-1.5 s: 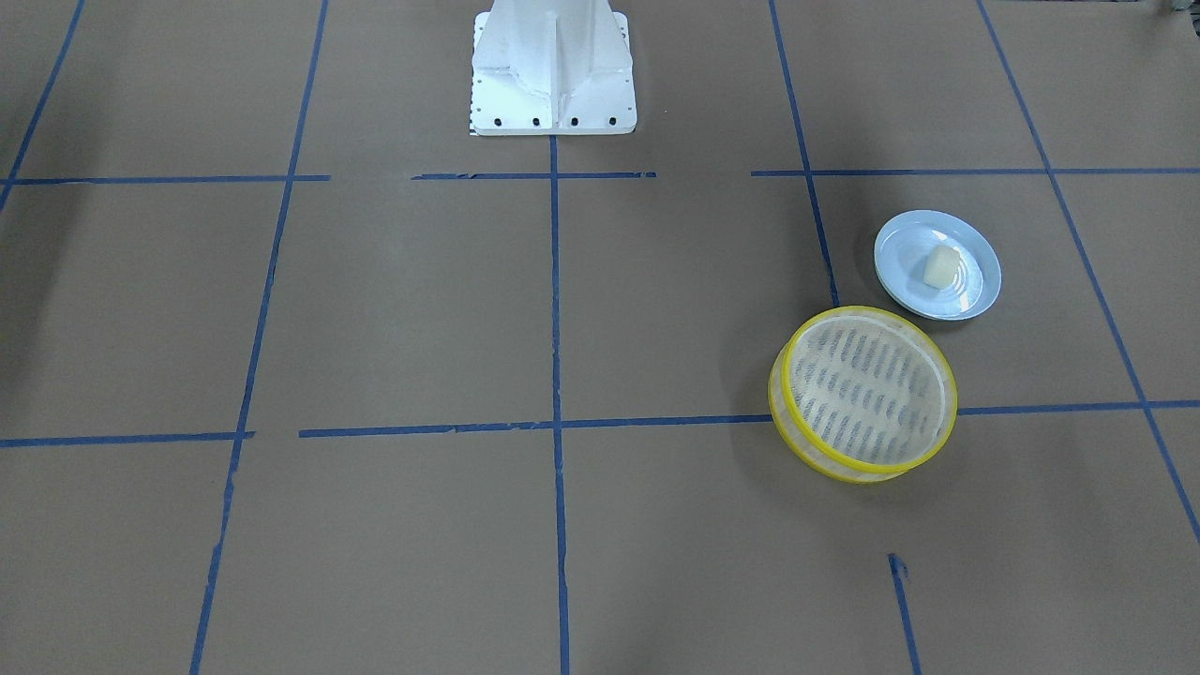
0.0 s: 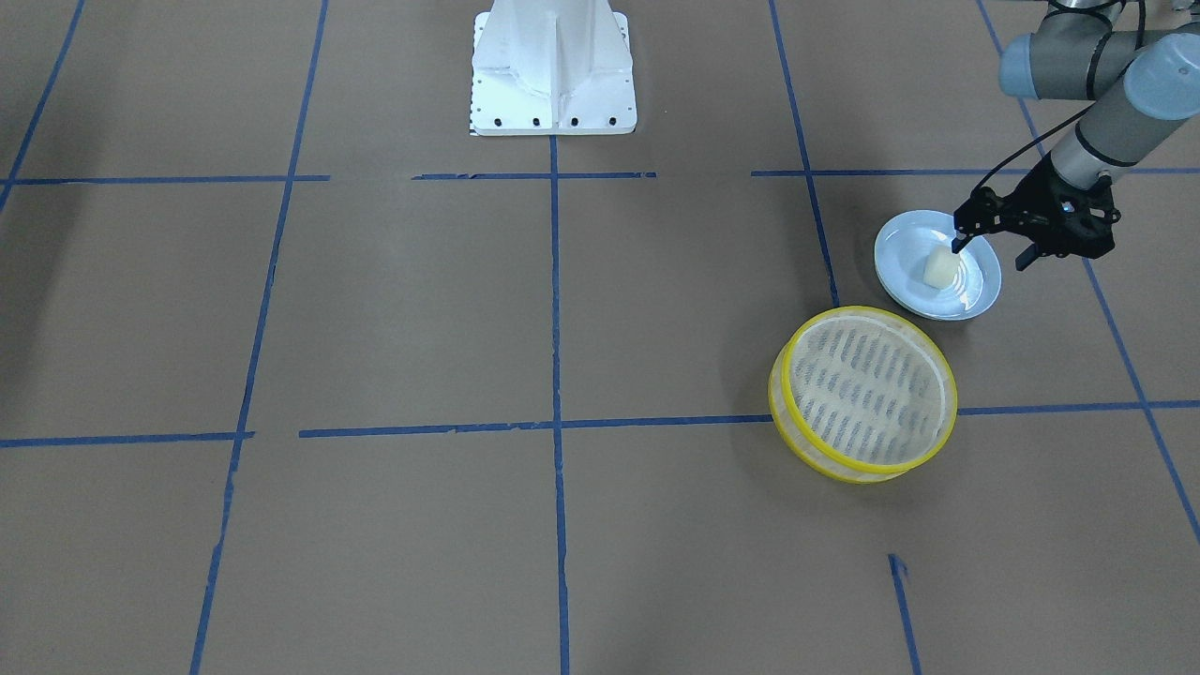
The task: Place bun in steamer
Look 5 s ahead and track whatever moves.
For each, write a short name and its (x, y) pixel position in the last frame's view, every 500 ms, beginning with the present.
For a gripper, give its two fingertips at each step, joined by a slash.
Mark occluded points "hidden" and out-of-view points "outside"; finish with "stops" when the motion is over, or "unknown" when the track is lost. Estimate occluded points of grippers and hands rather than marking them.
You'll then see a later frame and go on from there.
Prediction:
white bun: (941, 266) (941, 266) (941, 266) (940, 266) (938, 266) (934, 285) (930, 305) (926, 326) (904, 356) (886, 372) (872, 374)
robot's left gripper: (1011, 268)/(951, 252) (977, 267)/(919, 253) (965, 271)/(912, 258) (957, 276)/(911, 263) (950, 275)/(915, 266) (937, 273)/(921, 269) (950, 288)/(936, 284) (928, 325)/(912, 323) (894, 367)/(875, 367) (876, 379)/(858, 379) (872, 377)/(852, 378)

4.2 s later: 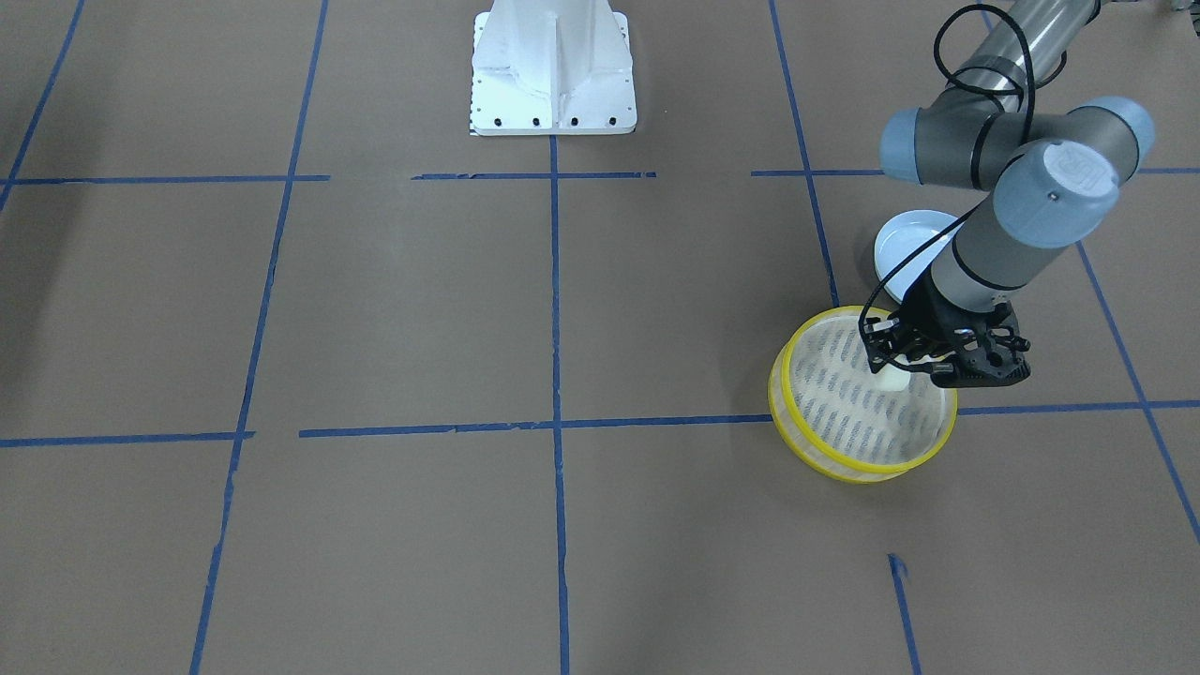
white bun: (893, 371) (879, 373) (865, 375) stops
robot's left gripper: (883, 377)/(865, 378) (873, 378)/(855, 378) (871, 377)/(850, 378) (869, 376)/(846, 377) (869, 375)/(842, 376) (888, 374)/(834, 375) (1002, 371)/(930, 369) outside/(1132, 336) outside outside outside

